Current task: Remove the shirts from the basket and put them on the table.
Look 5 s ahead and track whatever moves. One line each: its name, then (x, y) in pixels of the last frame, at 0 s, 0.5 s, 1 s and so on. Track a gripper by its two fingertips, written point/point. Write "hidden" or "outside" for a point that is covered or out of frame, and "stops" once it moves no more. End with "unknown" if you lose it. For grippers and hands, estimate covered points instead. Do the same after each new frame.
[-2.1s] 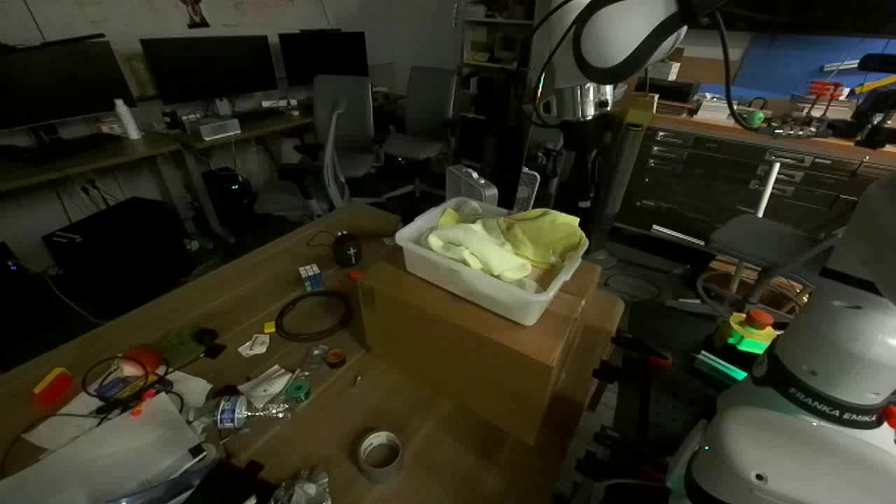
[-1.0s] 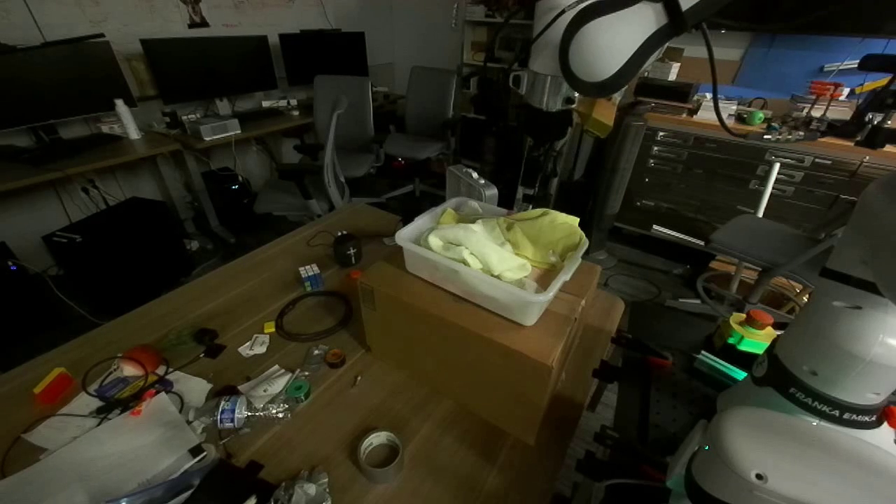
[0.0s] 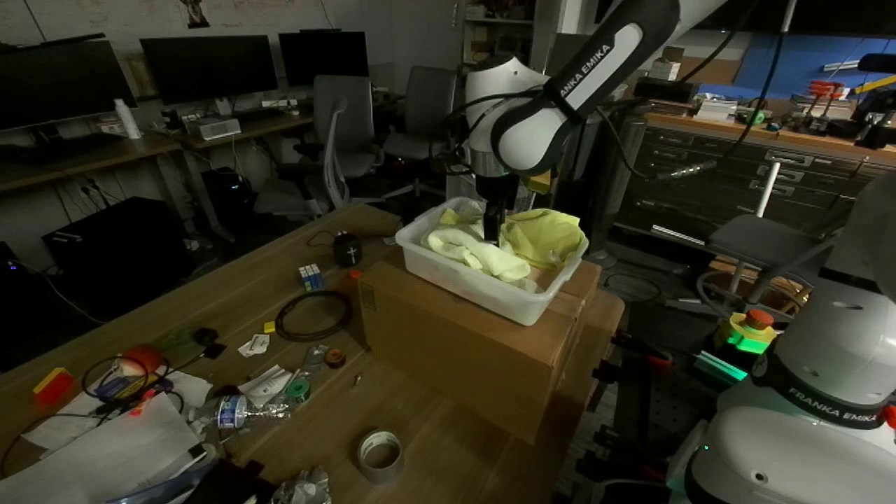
pale lime towel: (476, 251) (474, 251) (472, 251) (470, 250) (471, 234) (469, 192) (456, 183) (436, 217) (417, 250) (353, 261) (368, 431)
yellow cloth: (536, 235) (536, 236) (536, 236) (536, 236) (539, 230) (536, 207) (528, 206) (519, 231) (511, 256) (438, 284) (418, 404)
white cloth: (510, 270) (511, 270) (512, 270) (514, 270) (511, 259) (499, 230) (488, 231) (481, 264) (474, 298) (391, 315) (403, 401)
gripper: (499, 222)/(494, 248) (494, 236)/(489, 259) (497, 242)/(492, 262) (496, 249)/(494, 256) (498, 225)/(496, 227) (498, 161)/(495, 162) (491, 133)/(487, 133) (488, 162)/(485, 162) (457, 207)/(455, 208) (389, 214)/(383, 216) (418, 212)/(399, 235)

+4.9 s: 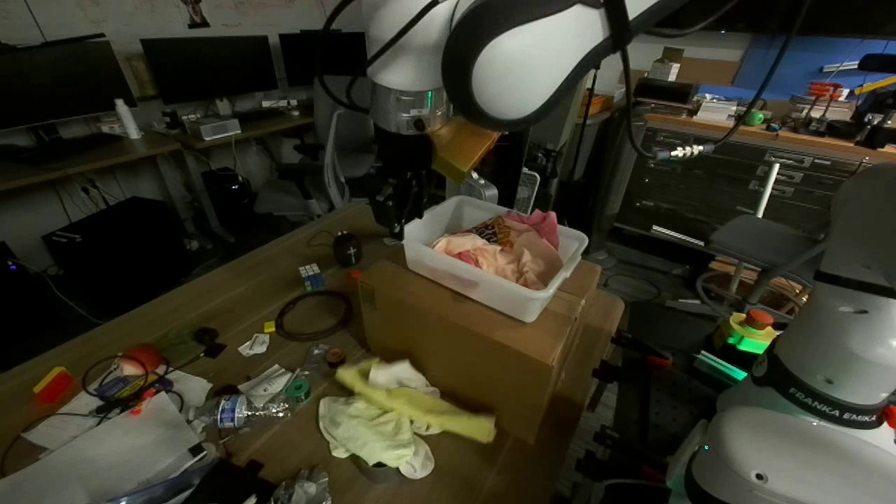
yellow cloth: (417, 402) (426, 422) stops
peach printed shirt: (503, 258) (503, 258) (503, 258) (503, 258) (503, 258) (503, 258) (503, 259) (505, 257) (498, 249) (478, 214) (471, 182)
pink shirt: (518, 244) (518, 244) (518, 244) (518, 244) (518, 244) (518, 244) (518, 244) (518, 243) (514, 239) (508, 227) (500, 203)
gripper: (413, 214)/(396, 234) (460, 191)/(432, 220) (510, 182)/(481, 199) (510, 202)/(482, 213) (504, 228)/(479, 240) (503, 242)/(479, 256) (502, 245)/(484, 258) (496, 251)/(491, 255) (491, 235)/(489, 236) (491, 175)/(489, 175) (493, 131)/(491, 131)

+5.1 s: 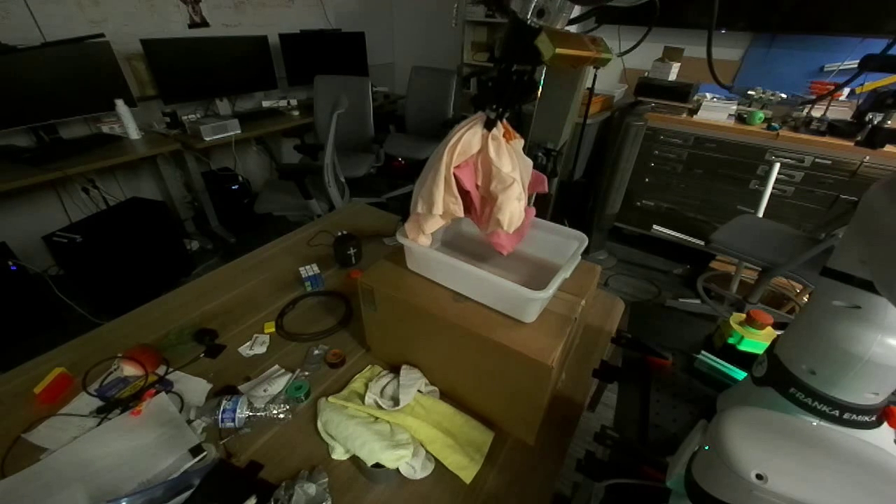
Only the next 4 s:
peach printed shirt: (470, 178) (477, 209) (488, 248) (467, 296) (397, 279) (366, 350) (356, 446) stops
pink shirt: (498, 200) (498, 229) (505, 257) (484, 282) (417, 293) (402, 360) (408, 436) stops
gripper: (493, 128)/(490, 128) (494, 152)/(492, 153) (498, 189)/(497, 191) (477, 209)/(477, 211) (409, 196)/(406, 198) (365, 188)/(361, 190) (397, 180)/(375, 204) (491, 166)/(472, 208) (556, 172)/(543, 204)

